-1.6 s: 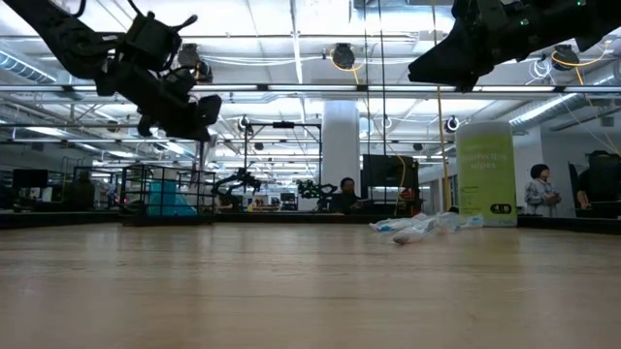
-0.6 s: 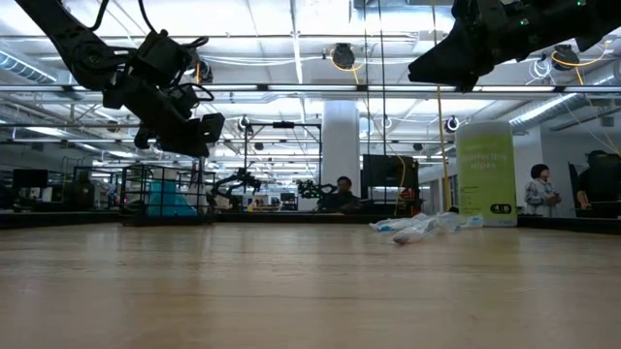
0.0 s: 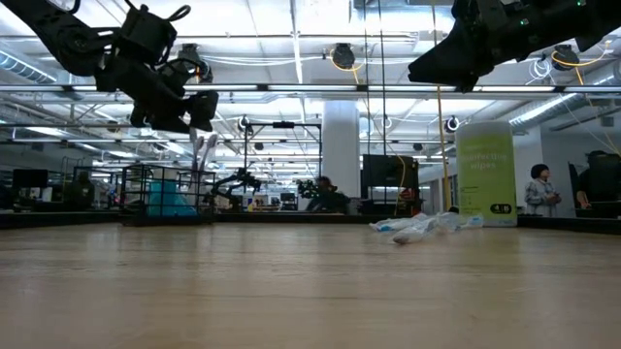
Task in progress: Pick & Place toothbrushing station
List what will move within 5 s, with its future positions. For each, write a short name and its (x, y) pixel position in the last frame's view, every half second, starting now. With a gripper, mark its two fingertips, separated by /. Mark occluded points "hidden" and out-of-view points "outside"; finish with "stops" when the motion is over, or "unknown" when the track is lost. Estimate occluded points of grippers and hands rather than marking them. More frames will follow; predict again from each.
wrapped purple toothbrush: (417, 232) (417, 232) (417, 232) (417, 232) (417, 232) (417, 232) (418, 232) (442, 233) (528, 239) (507, 231) (500, 230)
robot's left gripper: (194, 130)/(213, 128) (194, 105)/(213, 102) (244, 84)/(252, 69) (295, 82)/(304, 72) (285, 95)/(297, 89) stops
robot's right gripper: (412, 68)/(413, 75) (412, 68)/(413, 75) (412, 69)/(413, 77) (422, 102)/(420, 110) (407, 176)/(409, 185) (444, 215)/(440, 224) (399, 178)/(398, 185) (411, 227)/(408, 232) (568, 209)/(564, 220) (511, 218)/(511, 220) (471, 197)/(473, 196)

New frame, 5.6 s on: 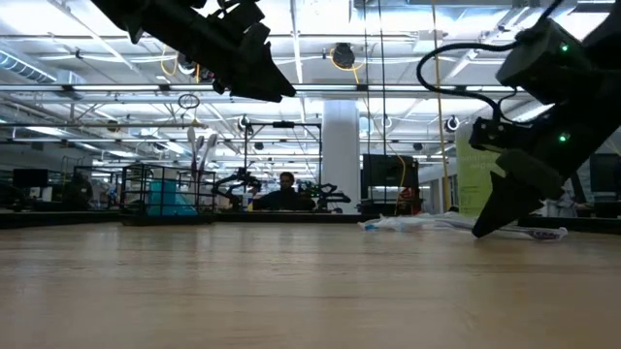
wrapped purple toothbrush: (500, 230) (468, 164) (436, 98) (405, 32) (402, 37) (399, 44) (398, 45) (351, 41) (282, 43) (249, 86) (217, 130)
robot's left gripper: (283, 99)/(295, 93) (283, 99)/(295, 93) (284, 98)/(296, 92) (308, 51)/(318, 33) (348, 26)/outside (384, 16)/outside (389, 8)/(392, 2) outside (273, 19)/(274, 18) (216, 87)/(217, 87) (210, 110)/(211, 110)
robot's right gripper: (477, 225)/(482, 224) (478, 225)/(478, 225) (408, 138)/(408, 139) (394, 25)/(394, 26) (391, 33)/(391, 35) (390, 40)/(390, 42) (389, 43)/(389, 44) (386, 57)/(387, 64) (385, 67)/(386, 79) (383, 74)/(386, 86) (383, 76)/(385, 87)

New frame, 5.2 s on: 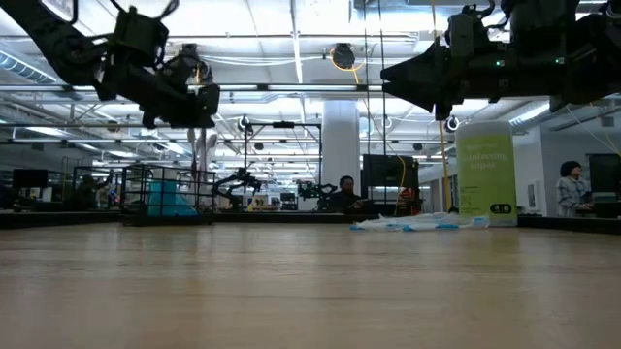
wrapped purple toothbrush: (204, 147) (206, 165) (208, 171) (207, 168) (205, 168) stops
wrapped blue toothbrush: (434, 223) (434, 223) (434, 223) (434, 223) (434, 223) (434, 223) (434, 223) (454, 225) (485, 226) (524, 227) (525, 227)
wrapped blue toothbrush: (401, 224) (401, 224) (401, 224) (401, 224) (401, 224) (401, 224) (401, 224) (400, 228) (454, 232) (491, 233) (490, 233)
robot's left gripper: (214, 124)/(216, 124) (218, 157)/(220, 157) (219, 163)/(224, 163) (214, 150)/(228, 147) (213, 91)/(229, 80) (218, 55)/(229, 36) (220, 59)/(231, 40) (219, 66)/(231, 49) (219, 67)/(231, 50) (219, 69)/(231, 54) (219, 72)/(231, 56)
robot's right gripper: (383, 76)/(385, 87) (383, 76)/(385, 87) (383, 76)/(385, 87) (383, 76)/(385, 87) (386, 115)/(389, 124) (427, 190)/(438, 192) (424, 207)/(432, 205) (425, 208)/(430, 216) (491, 216)/(498, 226) (527, 191)/(540, 191) (529, 228)/(543, 226)

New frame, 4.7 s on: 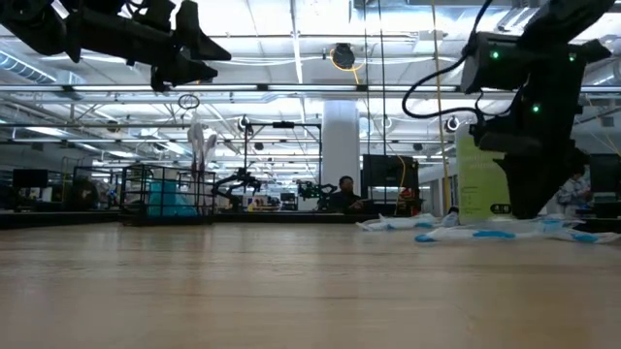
wrapped blue toothbrush: (524, 227) (525, 227) (460, 205) (378, 96) (377, 84) (376, 71) (376, 71) (375, 71) (375, 71) (337, 51) (243, 63)
wrapped blue toothbrush: (491, 233) (490, 233) (452, 228) (374, 235) stops
robot's left gripper: (219, 71)/(231, 56) (219, 72)/(231, 56) (219, 71)/(231, 56) (238, 68)/(246, 48) (289, 76)/(297, 55) (355, 53)/(365, 30) (366, 46)/(376, 20) (369, 42)/(377, 20) (372, 34)/(374, 30) (358, 16)/(358, 16) (253, 19)/(253, 18)
robot's right gripper: (524, 203)/(536, 201) (526, 228)/(539, 226) (442, 192)/(442, 193) (369, 70)/(369, 71) (369, 61)/(369, 62) (369, 58)/(369, 60) (369, 58)/(369, 60) (369, 58)/(369, 59) (369, 58)/(369, 59) (372, 68)/(371, 76) (381, 62)/(380, 71)

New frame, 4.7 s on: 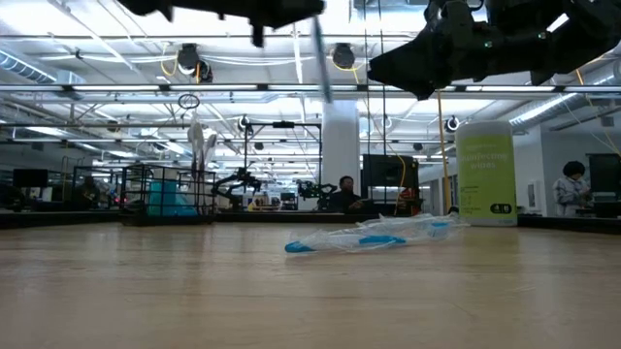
wrapped blue toothbrush: (318, 41) (193, 78) (143, 100) (132, 120) (134, 155) (134, 166) (142, 166) (140, 166) (134, 165) stops
robot's left gripper: (325, 7)/(326, 6) (200, 43)/(201, 43) (151, 73)/(152, 73) (142, 94)/(143, 94) (142, 131)/(144, 130) (138, 146)/(143, 144) (138, 136)/(155, 131) (136, 137)/(155, 132) (126, 119)/(147, 116) (113, 115)/(133, 114) (142, 85)/(157, 83)

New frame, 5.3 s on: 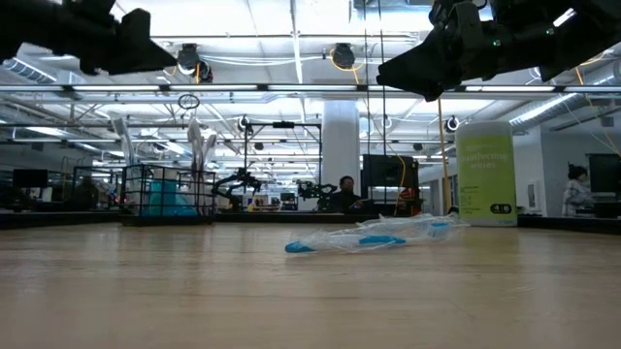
wrapped blue toothbrush: (373, 237) (373, 237) (373, 237) (373, 237) (373, 236) (376, 233) (376, 233) (378, 236) (469, 233) (463, 231) (457, 229)
robot's left gripper: (166, 66)/(178, 62) (238, 67)/(239, 59) (307, 152)/(303, 142) (311, 57)/(307, 37) (313, 69)/(312, 54) (311, 80)/(312, 67) (312, 81)/(313, 69) (312, 85)/(314, 73) stops
robot's right gripper: (382, 70)/(381, 79) (382, 72)/(381, 80) (382, 73)/(382, 81) (420, 151)/(412, 156) (439, 189)/(422, 198) (399, 208)/(403, 206) (364, 152)/(362, 163) (394, 217)/(386, 224) (494, 225)/(483, 229) (437, 207)/(435, 202) (409, 200)/(414, 197)

